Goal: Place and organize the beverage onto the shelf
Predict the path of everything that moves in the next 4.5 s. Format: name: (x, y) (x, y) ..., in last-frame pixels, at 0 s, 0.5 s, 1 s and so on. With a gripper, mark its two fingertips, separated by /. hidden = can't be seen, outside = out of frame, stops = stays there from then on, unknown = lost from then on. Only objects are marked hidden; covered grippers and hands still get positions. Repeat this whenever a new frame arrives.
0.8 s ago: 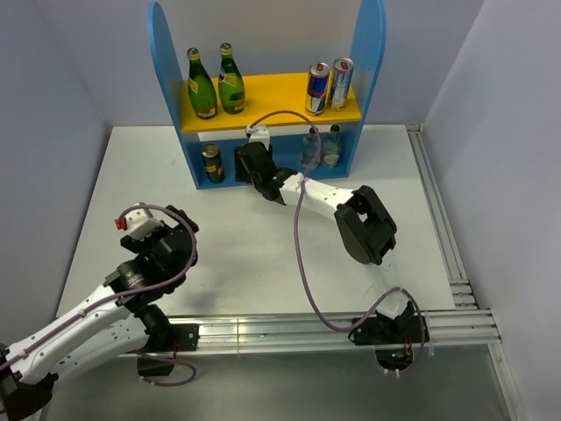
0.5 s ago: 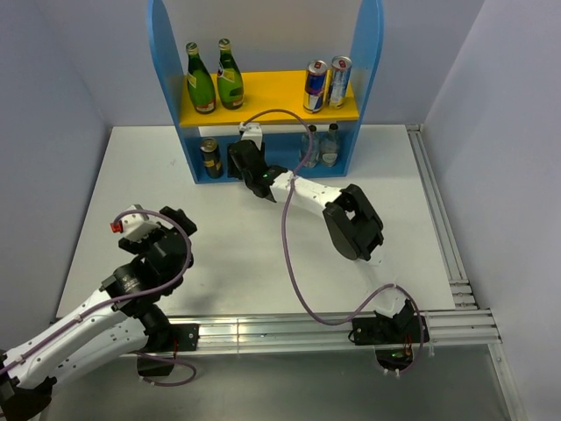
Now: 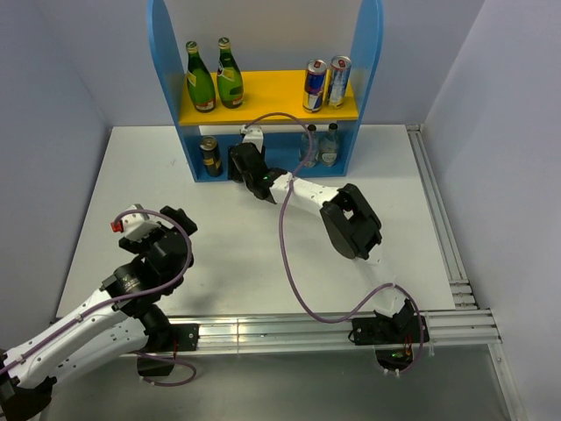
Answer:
robot's left gripper: (153, 229)/(180, 210) (153, 229)/(180, 210) (153, 229)/(180, 210) (153, 230)/(181, 210) (153, 229)/(181, 210) (154, 229)/(181, 210) (163, 226)/(191, 210) (155, 178)/(189, 167) (147, 181)/(184, 173) (147, 183)/(184, 177)
robot's right gripper: (232, 166)/(250, 165) (228, 162)/(246, 161) (223, 158)/(241, 157) (223, 158)/(244, 156) (223, 160)/(249, 159) (227, 175)/(255, 172) (256, 209)/(290, 203) (336, 183)/(372, 184) (338, 188)/(374, 188) (339, 188)/(376, 188)

